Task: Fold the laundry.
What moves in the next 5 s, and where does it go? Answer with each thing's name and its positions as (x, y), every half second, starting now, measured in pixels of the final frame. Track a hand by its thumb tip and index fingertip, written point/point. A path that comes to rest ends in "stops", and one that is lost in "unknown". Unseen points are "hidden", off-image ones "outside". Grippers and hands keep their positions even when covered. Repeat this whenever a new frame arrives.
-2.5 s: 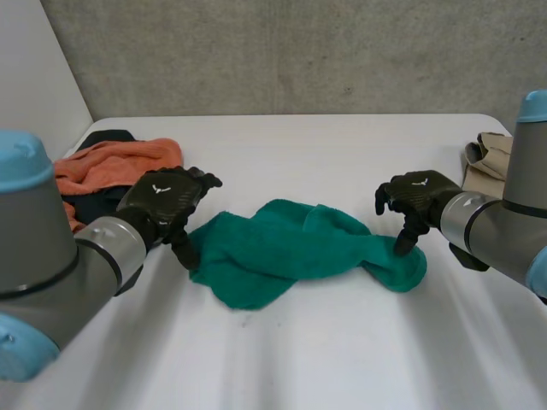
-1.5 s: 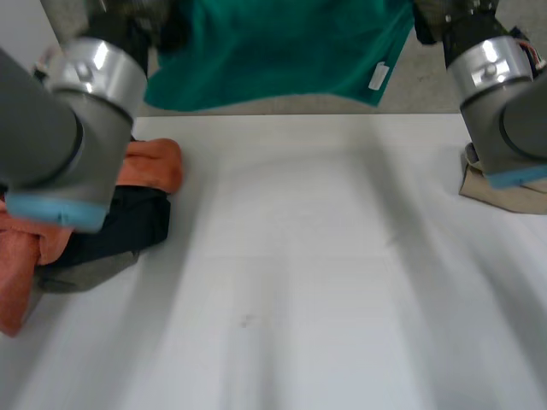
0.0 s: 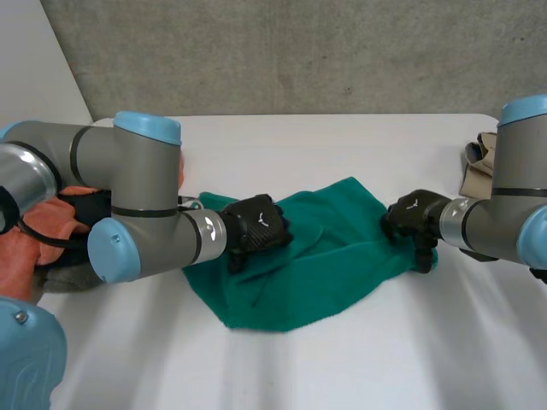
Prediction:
green towel: (303, 255) (300, 246) (296, 237) (297, 237) (299, 240) (302, 173) (306, 89) (302, 56) (308, 199) (324, 225) (324, 238)
left black-gloved robot hand: (235, 270)/(289, 239) (217, 284)/(253, 244) (199, 298)/(217, 248) (187, 299)/(206, 256) (176, 296)/(201, 263) outside outside (144, 98)/(153, 81) (171, 236)/(184, 210) (169, 255)/(182, 228) (159, 287)/(178, 257)
right black-gloved robot hand: (423, 270)/(390, 239) (428, 269)/(397, 238) (433, 268)/(405, 236) (440, 269)/(409, 238) (446, 270)/(413, 240) outside outside (463, 94)/(449, 68) (457, 222)/(431, 189) (474, 245)/(446, 206) (488, 261)/(466, 245)

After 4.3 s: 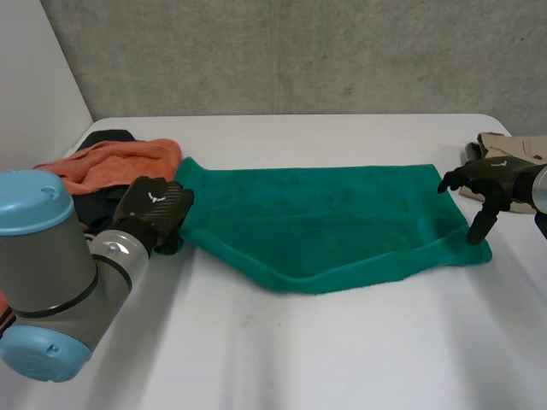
green towel: (323, 224) (325, 228) (323, 265) (316, 246) (314, 245) (314, 260) (318, 297) (312, 144) (307, 54) (303, 216) (301, 218)
left black-gloved robot hand: (170, 249)/(182, 224) (167, 264)/(182, 235) (137, 347)/(164, 316) (152, 249)/(170, 219) (151, 253)/(168, 225) (145, 294)/(168, 265) (132, 392)/(171, 354) outside outside (181, 280)/(198, 254) (171, 289)/(188, 263)
right black-gloved robot hand: (473, 241)/(440, 190) (476, 251)/(454, 230) (521, 286)/(497, 267) (474, 309)/(432, 255) (470, 309)/(439, 276) (483, 313)/(458, 294) (526, 324)/(496, 307) outside outside (469, 243)/(450, 224) (471, 250)/(451, 232)

